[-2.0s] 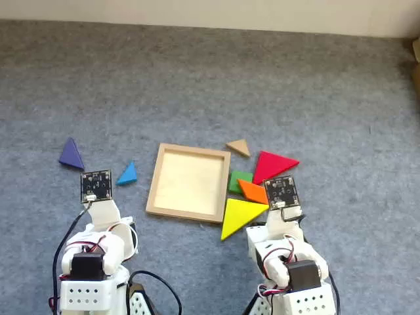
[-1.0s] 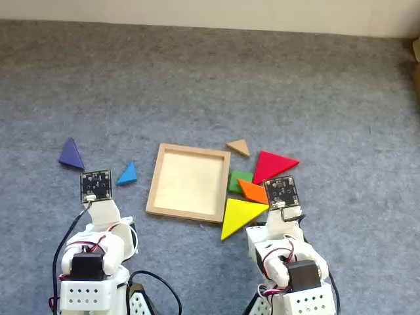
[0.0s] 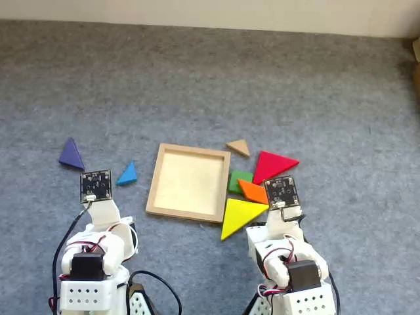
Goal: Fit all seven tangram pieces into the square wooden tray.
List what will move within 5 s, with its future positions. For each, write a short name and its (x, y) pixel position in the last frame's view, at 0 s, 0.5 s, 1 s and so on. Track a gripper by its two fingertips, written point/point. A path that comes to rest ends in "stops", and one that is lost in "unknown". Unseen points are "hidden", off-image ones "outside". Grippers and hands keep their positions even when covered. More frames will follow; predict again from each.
left gripper: (105, 231)/(113, 230) (102, 231)/(110, 230) (84, 236)/(92, 233) (83, 236)/(91, 233) (83, 236)/(91, 233) (92, 233)/(100, 231) (98, 231)/(106, 230) stops
right gripper: (270, 234)/(278, 234) (270, 234)/(278, 234) (270, 234)/(278, 234) (295, 222)/(303, 224) (295, 203)/(303, 206) (287, 185)/(294, 189) (274, 169)/(282, 174) (268, 159)/(276, 164) (267, 152)/(276, 158) (263, 152)/(281, 167) (264, 152)/(284, 168)

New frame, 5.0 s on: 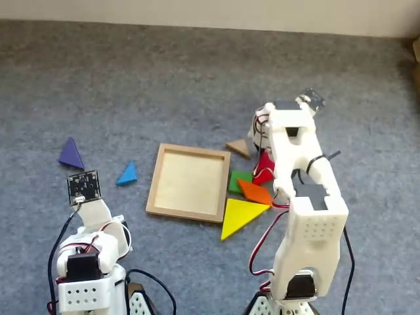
right gripper: (264, 152)/(284, 168) (264, 152)/(284, 168) (264, 153)/(287, 171) (264, 150)/(288, 168) (262, 154)/(291, 173) (262, 158)/(292, 178) (264, 157)/(293, 178) (265, 152)/(293, 175) (267, 154)/(295, 178) (268, 157)/(291, 178) (262, 161)/(288, 180)

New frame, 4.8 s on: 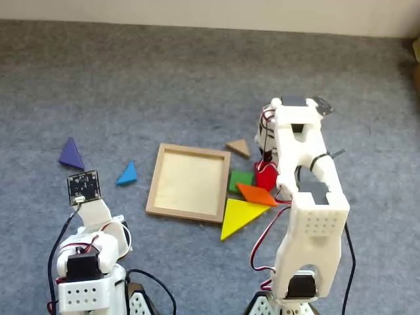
right gripper: (268, 159)/(291, 179) (254, 163)/(284, 181) (250, 164)/(284, 182) (252, 164)/(282, 179) (253, 156)/(279, 170) (251, 161)/(282, 174) (248, 169)/(285, 182) (249, 168)/(284, 181) (250, 168)/(282, 180) (252, 167)/(281, 179) (254, 161)/(278, 172)

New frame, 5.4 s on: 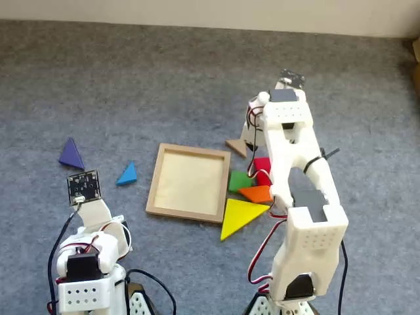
right gripper: (252, 150)/(279, 159) (252, 160)/(288, 174) (253, 163)/(291, 180) (253, 162)/(289, 179) (253, 160)/(281, 174) (253, 156)/(282, 168) (253, 157)/(285, 172) (251, 160)/(287, 177) (251, 161)/(287, 177) (251, 158)/(282, 171) (251, 157)/(279, 169)

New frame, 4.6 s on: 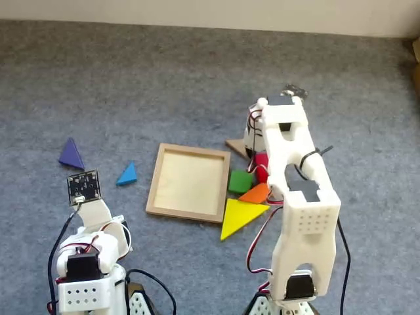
right gripper: (251, 157)/(280, 170) (251, 157)/(279, 169) (250, 152)/(278, 163) (250, 152)/(281, 164) (251, 153)/(284, 167) (252, 153)/(288, 169) (253, 151)/(286, 166) (254, 149)/(283, 162) (254, 150)/(281, 162) (254, 152)/(281, 163) (245, 155)/(272, 162)

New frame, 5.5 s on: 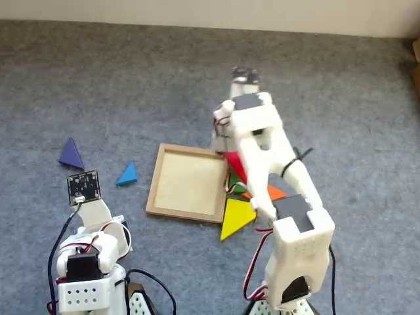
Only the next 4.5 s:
large red triangle: (245, 163) (227, 169) (234, 173) (246, 183) (252, 187) (247, 186) (241, 185) stops
right gripper: (223, 156)/(251, 160) (202, 174)/(229, 175) (213, 173)/(236, 172) (233, 178)/(254, 176) (242, 182)/(263, 180) (231, 188)/(253, 184) (227, 190)/(249, 185) (258, 174)/(279, 172) (273, 173)/(294, 172) (272, 182)/(292, 182)

